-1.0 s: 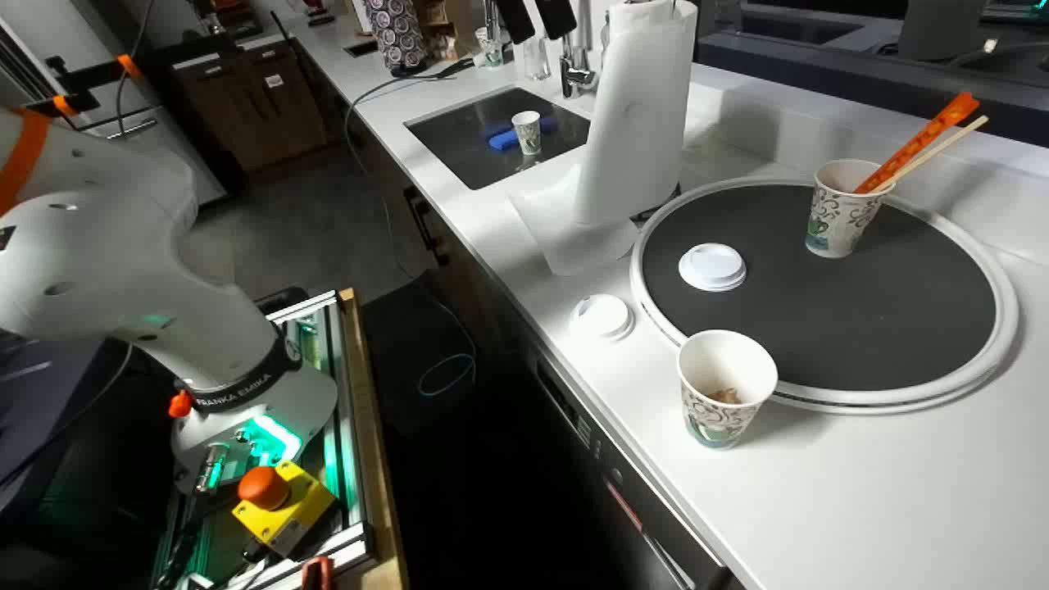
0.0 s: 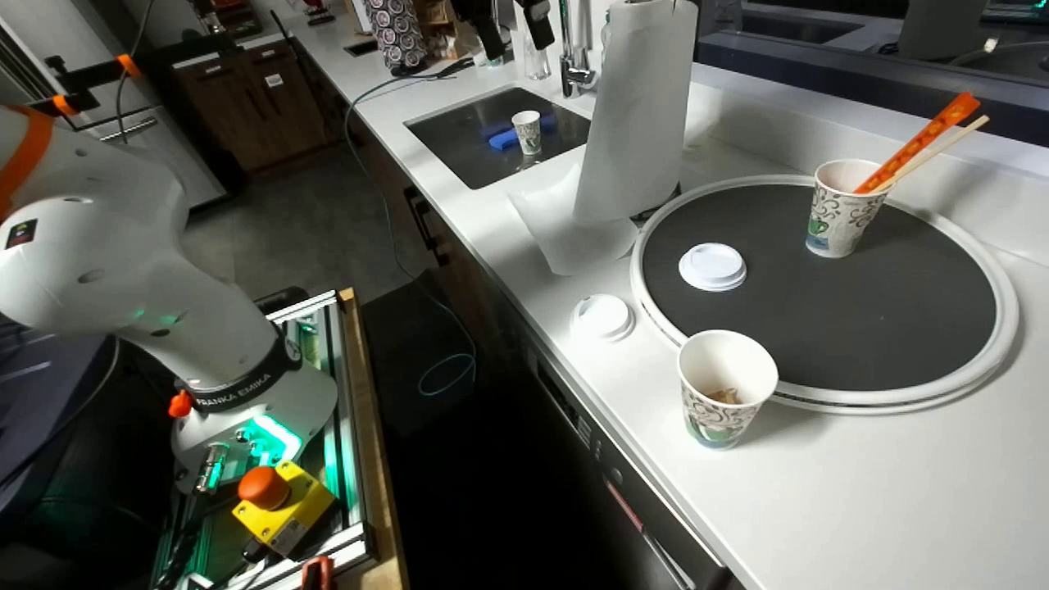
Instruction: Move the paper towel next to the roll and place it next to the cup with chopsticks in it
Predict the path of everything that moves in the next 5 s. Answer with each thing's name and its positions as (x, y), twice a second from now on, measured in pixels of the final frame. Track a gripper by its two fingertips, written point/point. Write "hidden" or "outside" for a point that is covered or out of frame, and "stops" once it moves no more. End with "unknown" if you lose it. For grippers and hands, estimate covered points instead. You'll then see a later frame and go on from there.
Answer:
white paper towel sheet: (572, 223) (572, 223) (572, 223) (572, 223) (572, 223) (572, 223) (572, 223) (572, 223) (572, 223) (569, 221) (547, 247)
gripper: (547, 46)/(501, 57) (543, 65)/(495, 73) (558, 116)/(507, 121) (547, 184)/(499, 191) (554, 171)/(507, 186) (538, 178)/(496, 200) (546, 203)/(502, 222) (555, 220)/(525, 232) (549, 230)/(538, 234) (537, 212)/(536, 212) (520, 217)/(519, 217)

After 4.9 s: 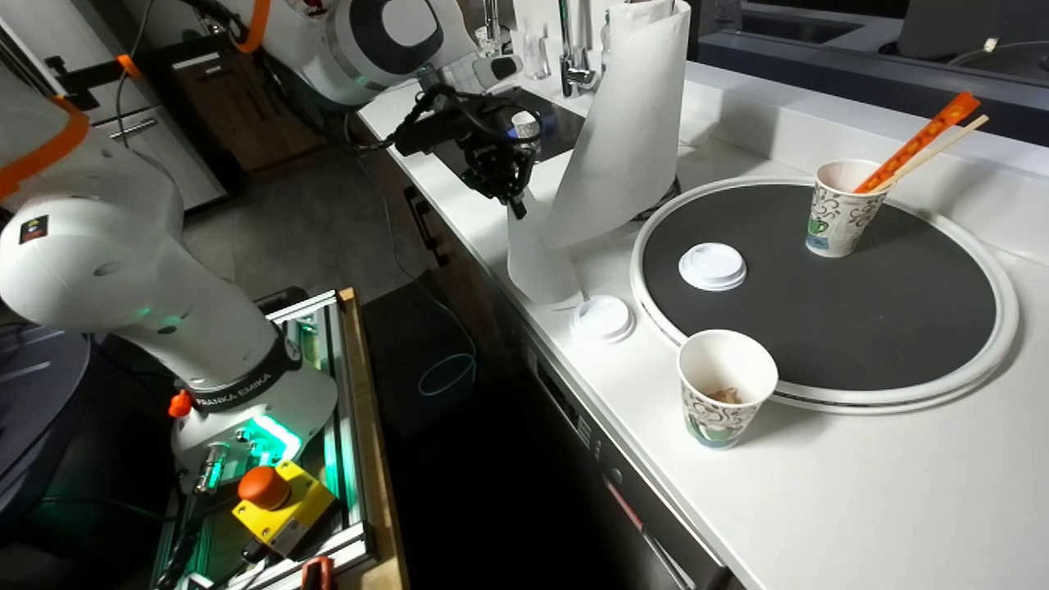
white paper towel sheet: (547, 244) (547, 261) (585, 309) (653, 290) (699, 256) (819, 259) (871, 266) (880, 257) (882, 244) (885, 230) (852, 226)
gripper: (522, 215)/(521, 215) (520, 217)/(519, 217) (573, 275)/(572, 275) (668, 216)/(668, 216) (704, 176)/(703, 177) (815, 121)/(814, 122) (876, 156)/(875, 157) (892, 120)/(891, 121) (919, 107)/(918, 108) (869, 158)/(868, 159) (814, 198)/(798, 206)

